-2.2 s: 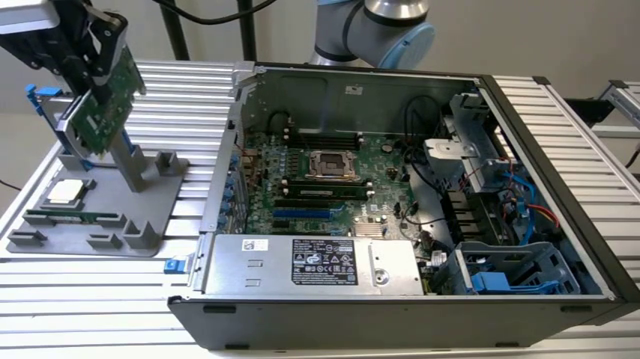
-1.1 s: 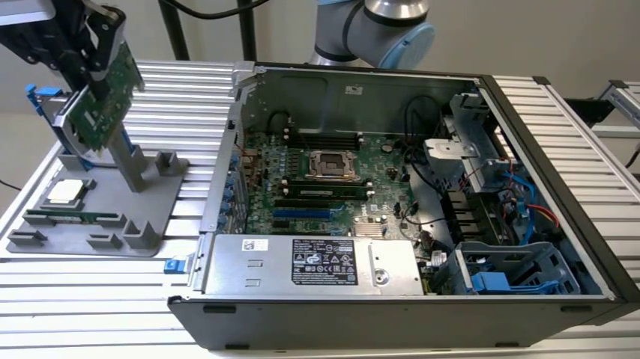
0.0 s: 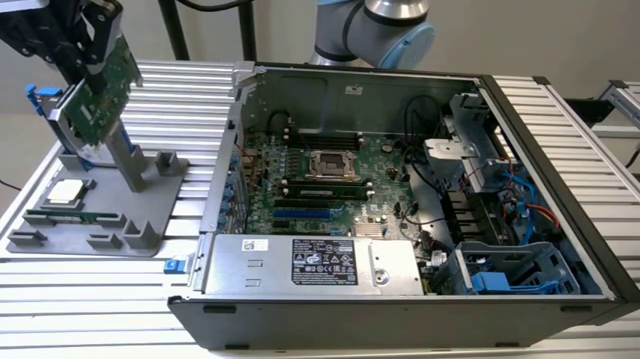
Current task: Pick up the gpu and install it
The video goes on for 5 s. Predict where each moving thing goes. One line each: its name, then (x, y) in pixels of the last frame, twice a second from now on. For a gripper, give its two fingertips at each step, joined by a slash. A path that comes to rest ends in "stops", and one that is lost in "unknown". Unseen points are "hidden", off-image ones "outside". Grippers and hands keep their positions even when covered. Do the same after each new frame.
green graphics card: (95, 93) (93, 90) (91, 86) (90, 85) (90, 83) (89, 82) (88, 81) (91, 81) (96, 81) (103, 81) (111, 82)
gripper: (89, 90)/(89, 90) (87, 86)/(87, 86) (86, 82)/(86, 82) (84, 79)/(84, 79) (83, 77)/(83, 77) (82, 76)/(82, 76) (82, 75)/(82, 75) (84, 75)/(84, 75) (92, 76)/(92, 76) (100, 76)/(100, 76) (108, 76)/(108, 76)

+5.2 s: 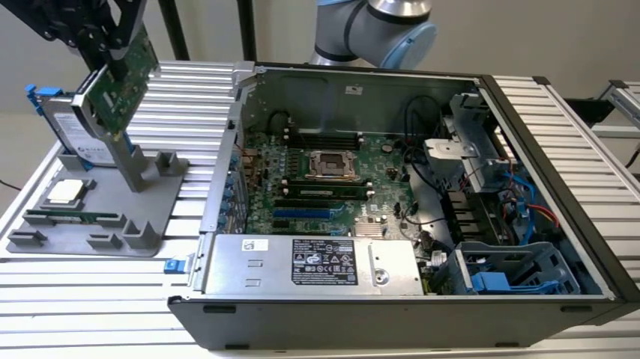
green graphics card: (114, 82) (122, 82) (129, 83) (137, 83) (144, 84) (152, 84) (160, 84) (167, 85) (175, 85) (182, 85) (189, 86)
gripper: (111, 76)/(111, 76) (119, 77)/(119, 77) (126, 77)/(126, 77) (134, 77)/(134, 77) (142, 77)/(142, 77) (150, 77)/(150, 77) (157, 78)/(157, 78) (165, 78)/(165, 78) (173, 78)/(173, 78) (180, 78)/(180, 78) (188, 79)/(188, 79)

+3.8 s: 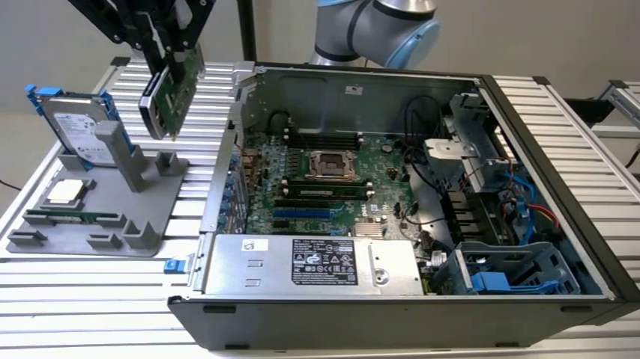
green graphics card: (172, 85) (179, 85) (186, 85) (194, 86) (201, 86) (207, 86) (214, 87) (220, 87) (226, 87) (233, 87) (239, 88)
gripper: (170, 78)/(170, 78) (177, 78)/(177, 78) (185, 79)/(185, 79) (192, 79)/(192, 79) (199, 79)/(199, 79) (206, 79)/(206, 79) (213, 79)/(213, 79) (219, 80)/(219, 80) (226, 80)/(226, 80) (232, 80)/(232, 80) (238, 80)/(238, 80)

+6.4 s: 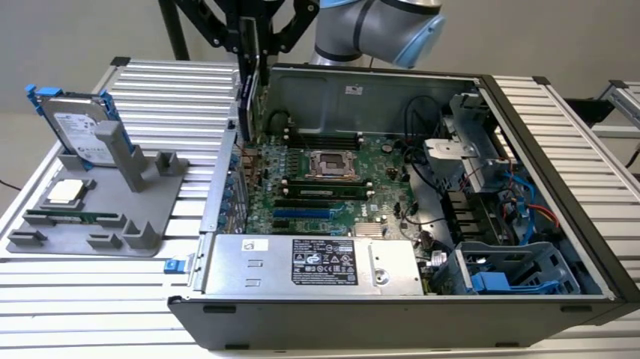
green graphics card: (254, 88) (260, 89) (266, 89) (274, 89) (281, 90) (287, 90) (292, 90) stops
gripper: (256, 81)/(256, 81) (262, 81)/(262, 81) (269, 81)/(269, 81) (276, 81)/(276, 81) (282, 81)/(282, 81) (289, 82)/(289, 82) (294, 82)/(294, 82) stops

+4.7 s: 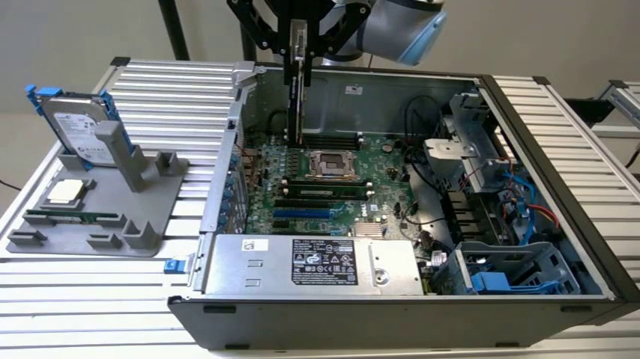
green graphics card: (296, 90) (296, 90) (296, 90) (296, 90) (302, 90) (308, 91) (315, 91) (321, 91) (325, 91) (329, 91) (333, 92)
gripper: (297, 82)/(297, 82) (297, 82)/(297, 82) (297, 82)/(297, 82) (297, 82)/(297, 82) (301, 82)/(301, 82) (307, 82)/(307, 82) (314, 82)/(314, 82) (320, 82)/(320, 82) (326, 83)/(326, 83) (332, 83)/(332, 83) (336, 83)/(336, 83)

